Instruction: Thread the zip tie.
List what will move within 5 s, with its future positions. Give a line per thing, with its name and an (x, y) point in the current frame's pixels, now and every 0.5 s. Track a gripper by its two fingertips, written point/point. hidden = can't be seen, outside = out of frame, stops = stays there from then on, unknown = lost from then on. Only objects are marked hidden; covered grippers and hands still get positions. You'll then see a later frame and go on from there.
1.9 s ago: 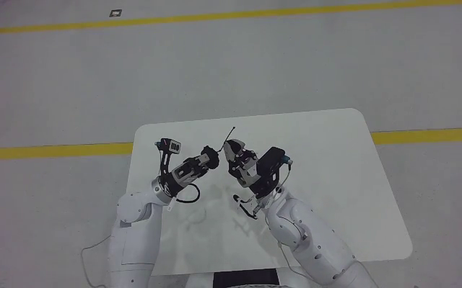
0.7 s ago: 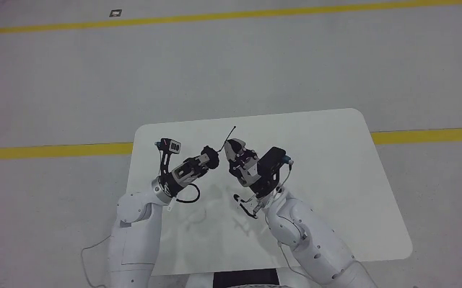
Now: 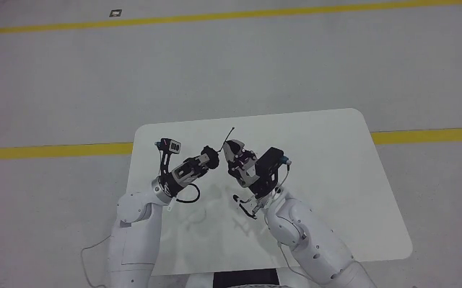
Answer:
black zip tie: (226, 140) (227, 141) (224, 145) (223, 145) (222, 145) (222, 147) (222, 148) (221, 148) (221, 149) (223, 147) (224, 146)
robot's right gripper: (223, 139)/(223, 138) (223, 141)/(223, 140) (220, 144)/(221, 144) (218, 144)/(219, 143) (219, 143)/(220, 143) (220, 145)/(220, 145) (213, 150)/(226, 140) (217, 144)/(225, 138) stops

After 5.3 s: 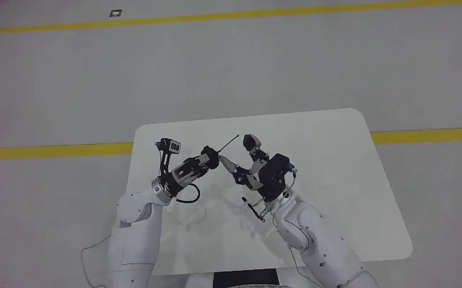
black zip tie: (225, 145) (223, 140) (199, 126) (200, 125) (202, 126) (203, 125) (203, 123) stops
black zip tie: (206, 158) (205, 155) (186, 142) (189, 143) (192, 143) (194, 143) stops
robot's left gripper: (215, 147)/(215, 147) (213, 143)/(213, 143) (193, 132)/(193, 132) (196, 133)/(195, 132) (198, 134)/(197, 134) (200, 131)/(199, 130) stops
robot's right gripper: (218, 155)/(246, 133) (222, 161)/(261, 126) (216, 165)/(247, 120) (213, 167)/(245, 124) (213, 157)/(249, 119) (209, 154)/(246, 117) (205, 146)/(229, 122) (201, 146)/(220, 125) (200, 143)/(214, 127) (201, 139)/(210, 128) (203, 135)/(208, 130)

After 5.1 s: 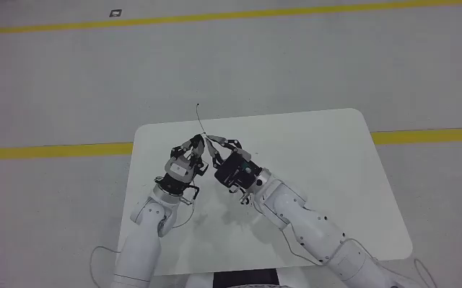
black zip tie: (200, 122) (204, 127) (210, 132) (216, 133) (217, 137) (219, 141) (218, 144) (217, 147) (213, 150) (210, 152) (209, 153)
black zip tie: (195, 141) (195, 141) (195, 141) (195, 141) (195, 141) (195, 141) (194, 142) (194, 143) (189, 145) (186, 147) (186, 148)
robot's left gripper: (201, 130)/(200, 130) (201, 130)/(200, 130) (201, 130)/(200, 130) (201, 130)/(200, 130) (201, 130)/(200, 130) (201, 130)/(200, 130) (201, 130)/(200, 130) (201, 130)/(200, 130) (194, 135)/(194, 135) (191, 138)/(190, 138) (191, 138)/(190, 138)
robot's right gripper: (204, 134)/(206, 132) (210, 132)/(210, 131) (225, 126)/(225, 126) (228, 127)/(228, 126) (234, 126)/(234, 125) (239, 124)/(239, 123) (245, 121)/(245, 120) (234, 135)/(266, 107) (264, 116)/(304, 95) (275, 109)/(311, 96) (275, 109)/(311, 96)

